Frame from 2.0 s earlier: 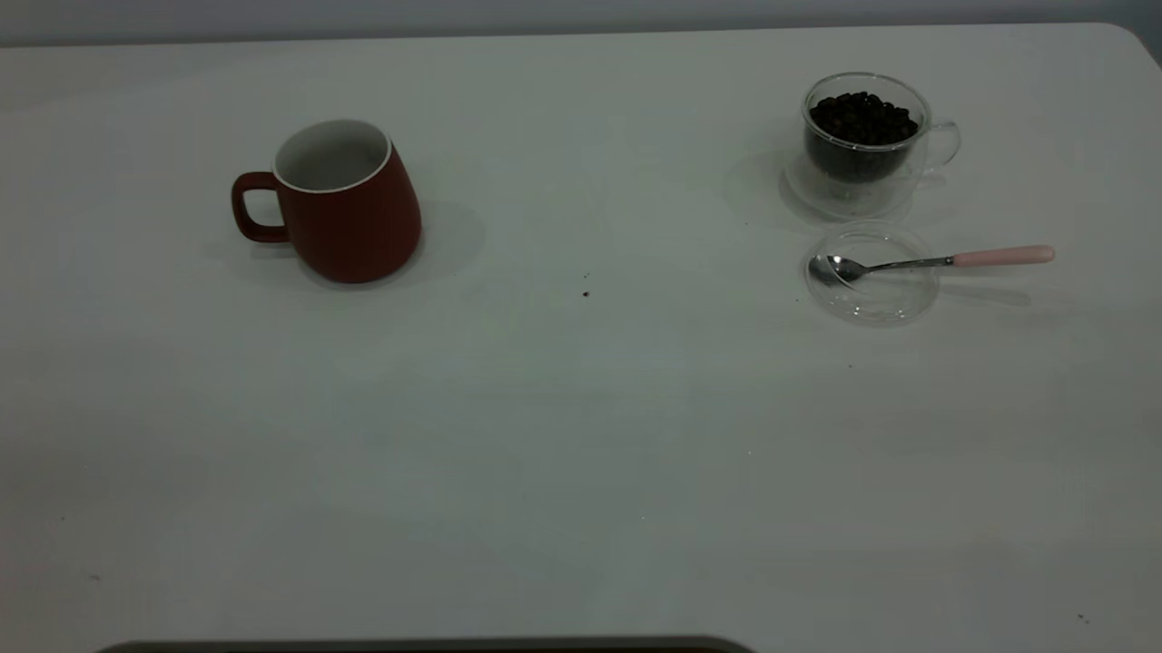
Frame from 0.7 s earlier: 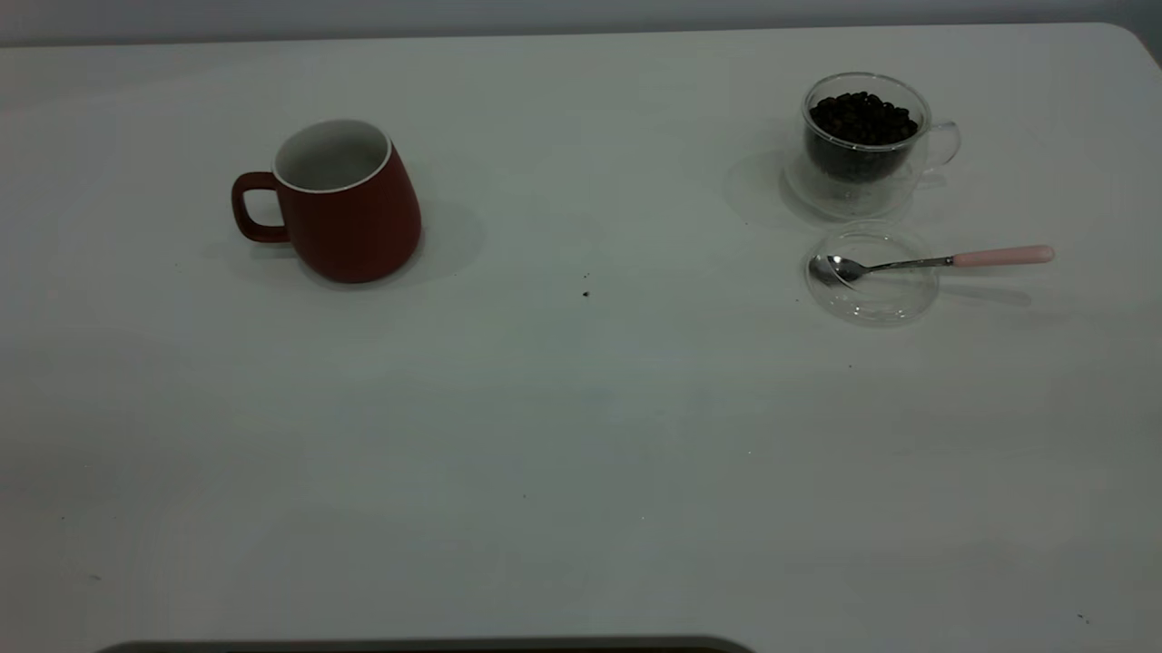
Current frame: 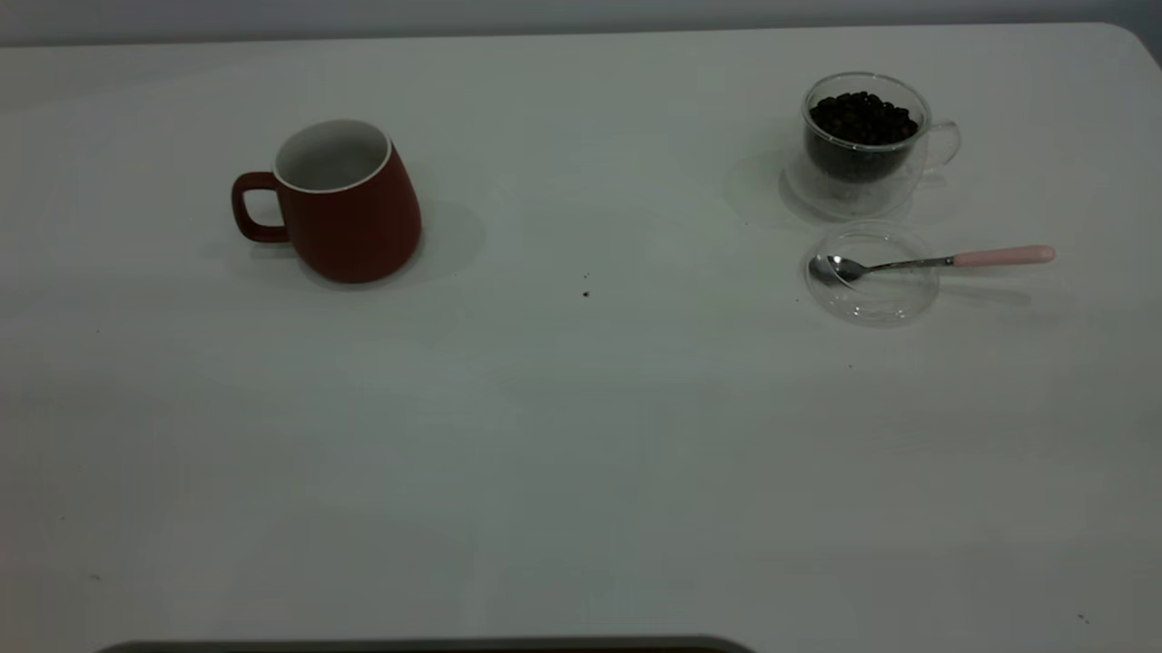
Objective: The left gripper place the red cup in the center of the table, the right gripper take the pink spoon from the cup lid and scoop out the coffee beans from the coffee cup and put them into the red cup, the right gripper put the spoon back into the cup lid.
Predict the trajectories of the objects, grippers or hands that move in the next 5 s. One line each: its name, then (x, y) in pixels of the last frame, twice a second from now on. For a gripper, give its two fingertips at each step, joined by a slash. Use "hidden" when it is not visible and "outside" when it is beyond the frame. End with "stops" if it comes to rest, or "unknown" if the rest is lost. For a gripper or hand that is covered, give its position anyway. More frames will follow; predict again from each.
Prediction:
red cup: (338, 201) (338, 201) (338, 201) (338, 201) (338, 201) (371, 200) (483, 208) (542, 210) (552, 207) stops
robot's left gripper: outside outside outside (37, 22)/(71, 82) (211, 124)/(212, 185) (284, 151)/(282, 213) (422, 160)/(414, 226) (474, 99)/(493, 166) outside outside outside

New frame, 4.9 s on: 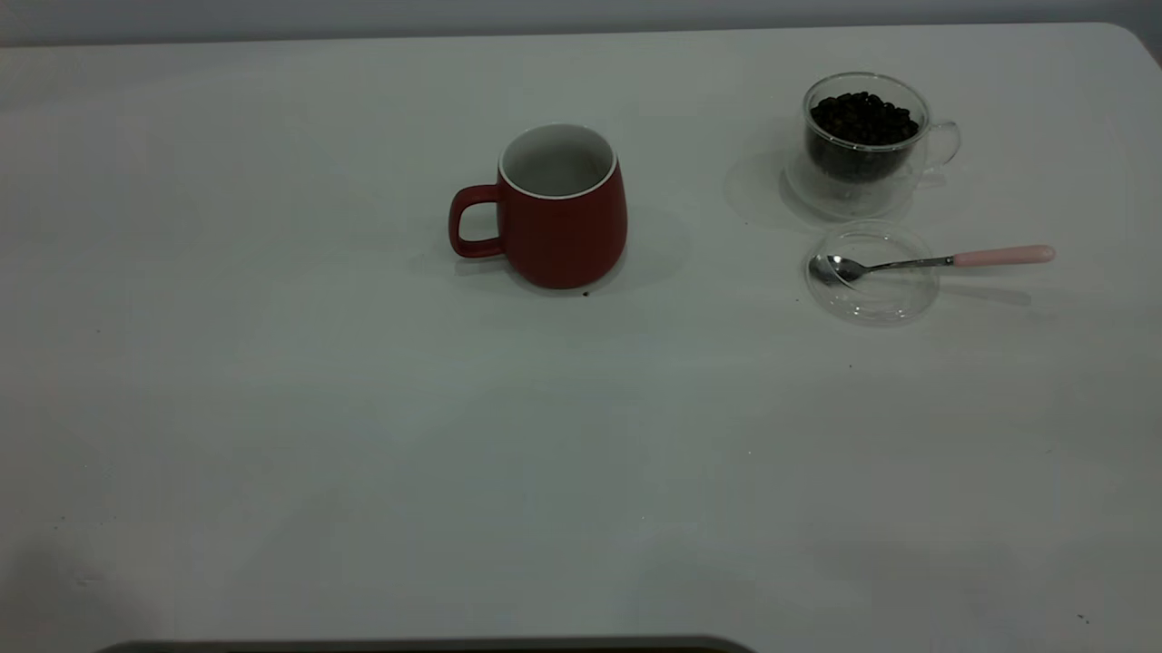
robot's right gripper: outside outside outside outside outside outside outside outside outside (1109, 11)/outside (1041, 95)/(1123, 157)

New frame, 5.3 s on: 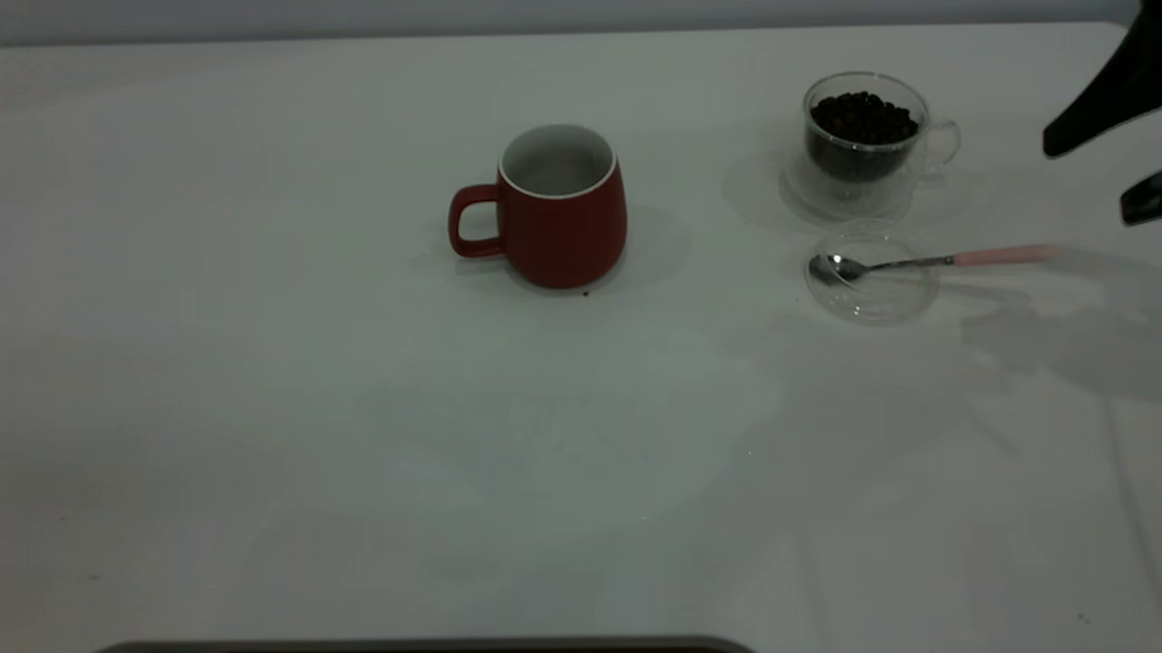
pink-handled spoon: (933, 261) (933, 261) (932, 261) (932, 261) (923, 258) (913, 250) (943, 191) (977, 62) (989, 44) (970, 71) (948, 102)
clear cup lid: (873, 276) (873, 276) (873, 275) (872, 274) (864, 272) (851, 268) stops
robot's right gripper: (1048, 139)/(1124, 203) (1033, 196)/(1091, 260) (1005, 228)/(1055, 286) (982, 231)/(1025, 282) (979, 216)/(1012, 260) (985, 232)/(999, 252) (1028, 181)/(1034, 188) (1086, 5)/(1093, 15) (1073, 32)/(1081, 39) (1018, 63)/(1027, 68) (1001, 98)/(1009, 104)

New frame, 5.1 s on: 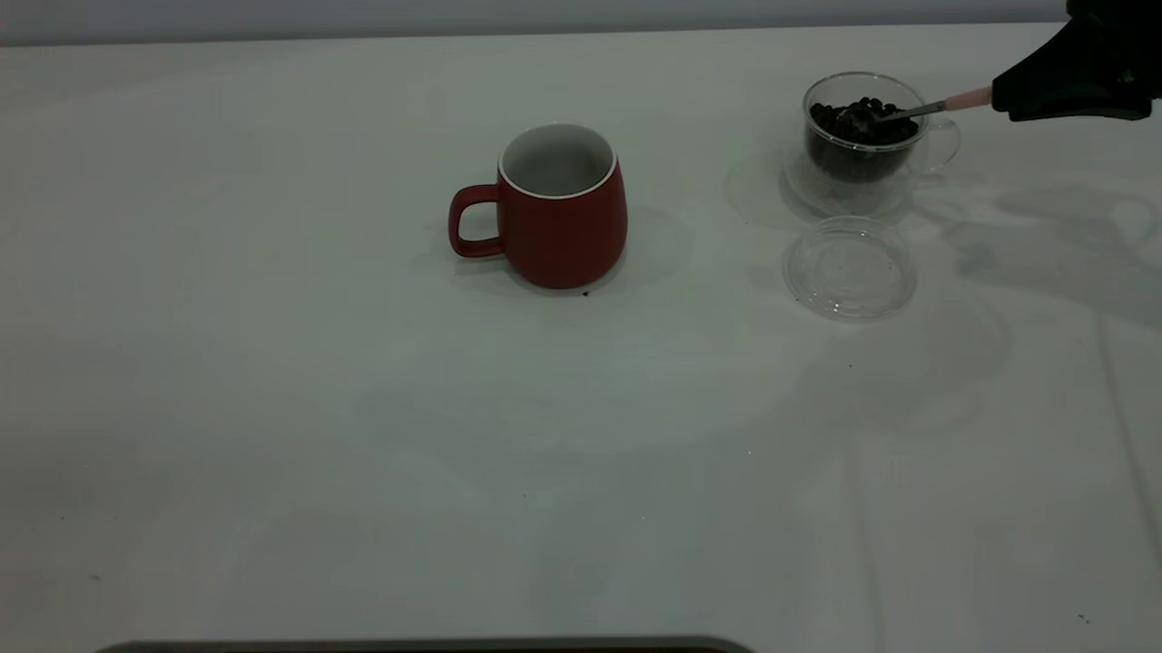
pink-handled spoon: (944, 107) (932, 118) (932, 120) (946, 114) (954, 107) (960, 95) (967, 79) (953, 65) (926, 48) (770, 54) (663, 66)
robot's right gripper: (998, 99)/(1007, 105) (986, 107)/(994, 115) (991, 113)/(998, 123) (1005, 109)/(1011, 120) (1012, 101)/(1017, 113) (1028, 91)/(1033, 104) (1044, 76)/(1047, 90) (1041, 63)/(1043, 78) (1017, 48)/(1018, 63) (852, 36)/(854, 51) (725, 62)/(729, 76)

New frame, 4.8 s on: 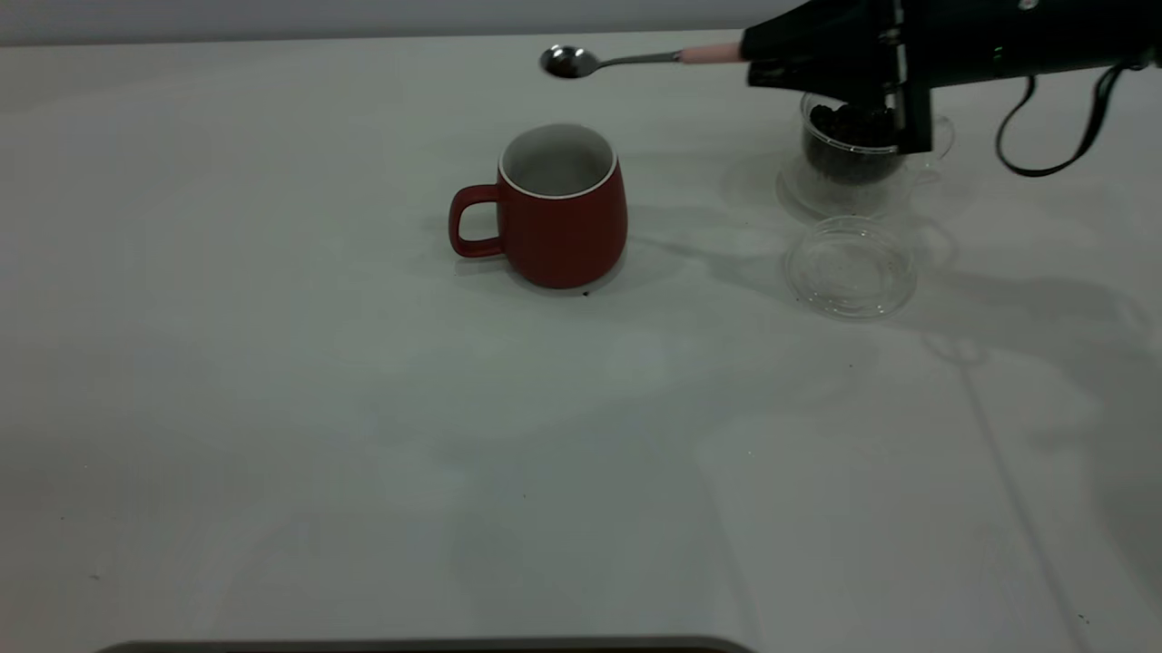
pink-handled spoon: (665, 58) (659, 82) (680, 111) (780, 155) (881, 200) (933, 231) (924, 246) (915, 261) (909, 265) (905, 261) (898, 262)
robot's right gripper: (750, 52)/(753, 66) (721, 79)/(726, 91) (734, 98)/(740, 100) (786, 6)/(792, 15) (1004, 145)/(1009, 160) (1021, 245)/(1025, 259) (1009, 267)/(1014, 280) (982, 278)/(986, 290) (984, 262)/(988, 273) (982, 255)/(990, 279) (961, 256)/(971, 280)

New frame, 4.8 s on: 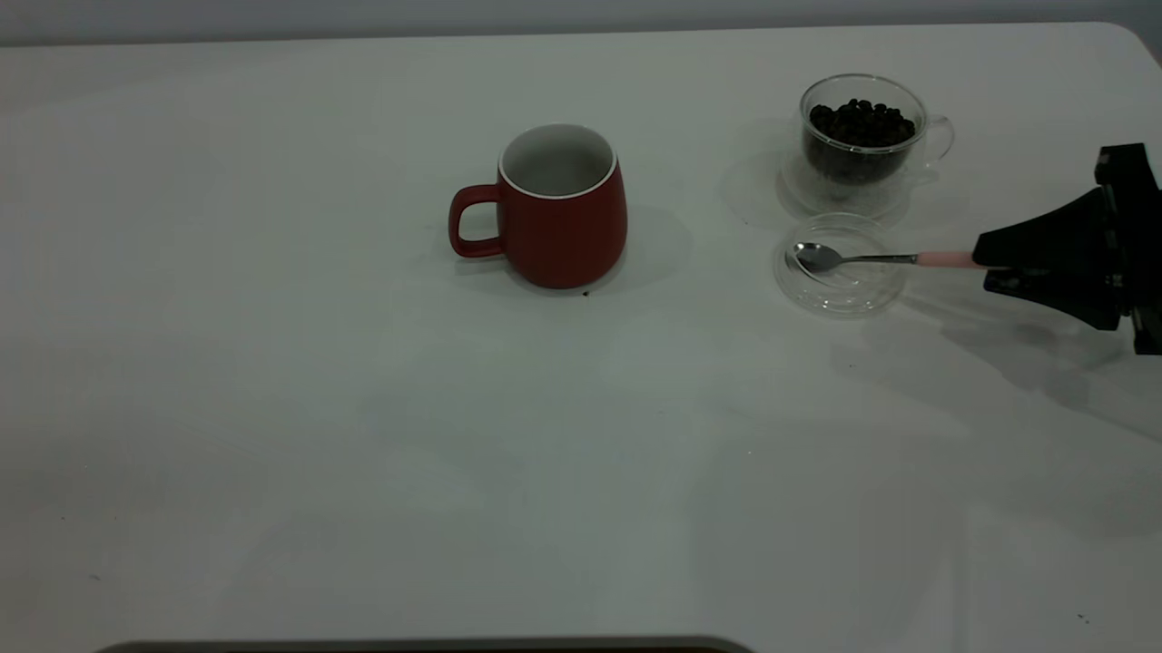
robot's right gripper: (976, 253)/(985, 278) (949, 247)/(968, 289) (951, 260)/(980, 315) (1060, 244)/(1111, 303) outside outside outside outside outside outside outside

